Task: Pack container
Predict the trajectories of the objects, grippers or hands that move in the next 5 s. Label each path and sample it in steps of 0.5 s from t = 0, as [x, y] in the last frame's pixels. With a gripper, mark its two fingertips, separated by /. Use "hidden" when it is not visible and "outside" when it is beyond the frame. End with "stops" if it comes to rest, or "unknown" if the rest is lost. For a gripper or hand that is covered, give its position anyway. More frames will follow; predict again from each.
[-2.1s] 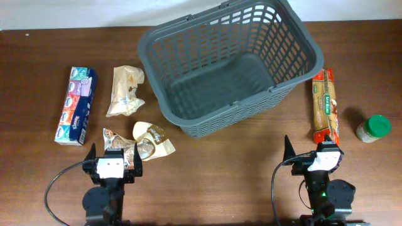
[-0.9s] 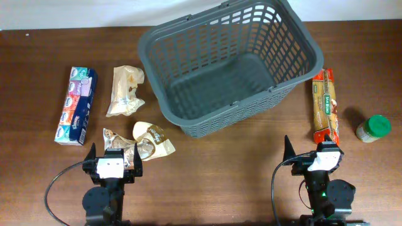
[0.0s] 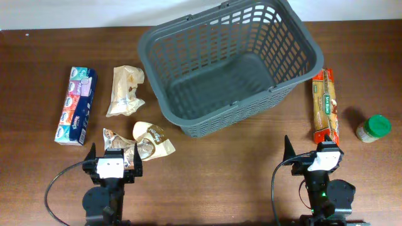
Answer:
robot's left gripper: [100, 145]/[135, 144] [99, 144]/[134, 144] [96, 138]/[132, 138] [103, 102]/[138, 105] [103, 90]/[139, 95] [111, 107]/[129, 106] [121, 115]/[121, 115] [142, 117]/[142, 117] [155, 111]/[155, 111] [157, 106]/[157, 106] [157, 100]/[157, 100]
robot's right gripper: [289, 137]/[322, 135] [289, 137]/[322, 135] [309, 129]/[343, 138] [329, 71]/[371, 79] [339, 53]/[388, 56] [320, 49]/[344, 47] [300, 51]/[300, 51] [277, 65]/[277, 65] [281, 74]/[281, 74] [282, 82]/[282, 82] [283, 85]/[283, 85]

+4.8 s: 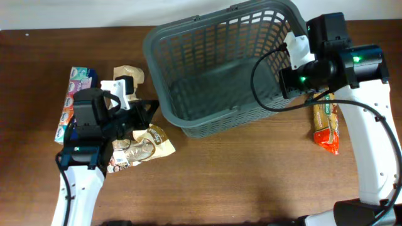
grey plastic basket: [234, 69] [235, 69] [236, 69] [242, 70] [247, 72] [250, 73] [250, 73] [250, 73] [250, 73] [248, 72] [247, 70]
robot's left gripper: [157, 103]/[157, 103] [156, 95]/[156, 95] [158, 85]/[158, 85] [164, 83]/[164, 83] [157, 78]/[157, 78] [160, 84]/[161, 84] [164, 106]/[164, 106] [157, 123]/[157, 123] [156, 123]/[156, 123] [156, 125]/[156, 125] [187, 138]/[187, 138]
robot's right gripper: [283, 84]/[283, 84] [280, 86]/[280, 86] [268, 90]/[268, 90] [270, 91]/[270, 91] [269, 99]/[269, 99] [251, 82]/[283, 75] [311, 45]/[311, 45] [371, 85]/[371, 85] [342, 109]/[342, 109] [313, 106]/[313, 106] [313, 106]/[313, 106]

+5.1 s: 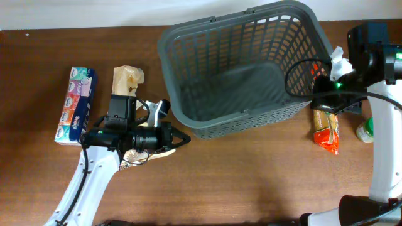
grey plastic basket: [247, 70] [251, 67] [254, 63] [255, 62] [256, 62] [256, 62] [256, 62] [239, 61] [235, 60] [233, 60] [231, 60]
robot's left gripper: [190, 139]/[190, 139] [191, 112]/[191, 112] [186, 103]/[186, 103] [171, 96]/[171, 96] [173, 102]/[173, 102] [152, 115]/[160, 111] [137, 121]/[157, 115] [137, 122]/[157, 115] [125, 130]/[148, 122] [114, 132]/[143, 122] [111, 132]/[140, 122]
robot's right gripper: [313, 106]/[313, 106] [312, 107]/[312, 107] [306, 106]/[306, 106] [279, 105]/[309, 107] [297, 96]/[327, 103] [371, 74]/outside [359, 81]/[393, 94] [326, 78]/[357, 86] [336, 80]/[368, 88] [321, 96]/[350, 102] [312, 106]/[338, 111]

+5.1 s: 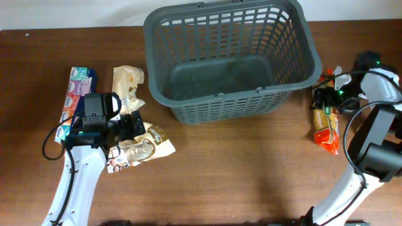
orange-ended spaghetti packet: [325, 111] [343, 82] [360, 52] [312, 30] [261, 31] [239, 53] [231, 70] [224, 83] stops
robot's left gripper: [111, 132]/[140, 122] [108, 132]/[137, 122] [107, 132]/[137, 122] [107, 130]/[137, 120] [109, 129]/[139, 121] [111, 128]/[141, 121] [111, 128]/[141, 121] [111, 128]/[141, 121] [118, 127]/[147, 121] stops
robot's right gripper: [311, 107]/[337, 112] [324, 110]/[325, 110] [355, 61]/[357, 61] outside [239, 40]/[240, 38] [243, 58]/[243, 56] [235, 81]/[238, 71] [229, 62]/[242, 42] [360, 20]/[398, 35] [365, 74]/[394, 96] [373, 100]/[396, 125]

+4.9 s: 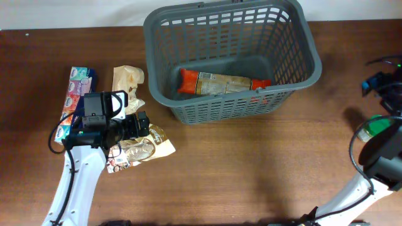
green-lidded jar: [373, 129] [373, 129] [373, 129] [373, 129] [373, 129] [375, 131] [375, 132] [378, 113] [365, 35] [278, 19] [258, 46]
robot's right gripper: [367, 97]/[390, 122] [383, 101]/outside [365, 118]/[384, 143] [361, 120]/[380, 144] [363, 118]/[381, 142] [371, 125]/[388, 151] [370, 122]/[384, 145] [372, 126]/[380, 137] [374, 12]/[390, 20] [268, 21]/[283, 18] [252, 52]/[265, 49]

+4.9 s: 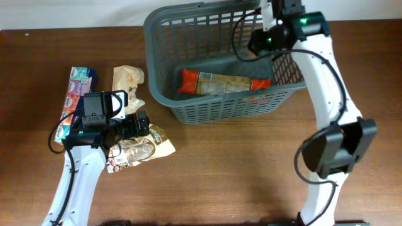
green-lidded jar: [259, 43] [255, 62] [254, 69] [255, 64] stops
cream and brown printed pouch: [138, 148] [138, 148] [138, 148] [138, 148] [138, 148] [138, 148] [138, 148] [136, 151] [134, 150] [127, 121] [109, 66]
robot's left gripper: [119, 126]/[148, 121] [119, 129]/[148, 124] [118, 129]/[148, 124] [118, 129]/[148, 123] [118, 127]/[147, 121] [118, 129]/[148, 128] [127, 136]/[151, 148] [133, 144]/[152, 159] [141, 150]/[141, 150] [131, 124]/[131, 124] [107, 65]/[107, 65]
robot's right gripper: [254, 47]/[267, 44] [247, 66]/[259, 64] [241, 68]/[264, 63] [238, 57]/[261, 52] [304, 5]/[347, 8] [396, 24]/outside stops

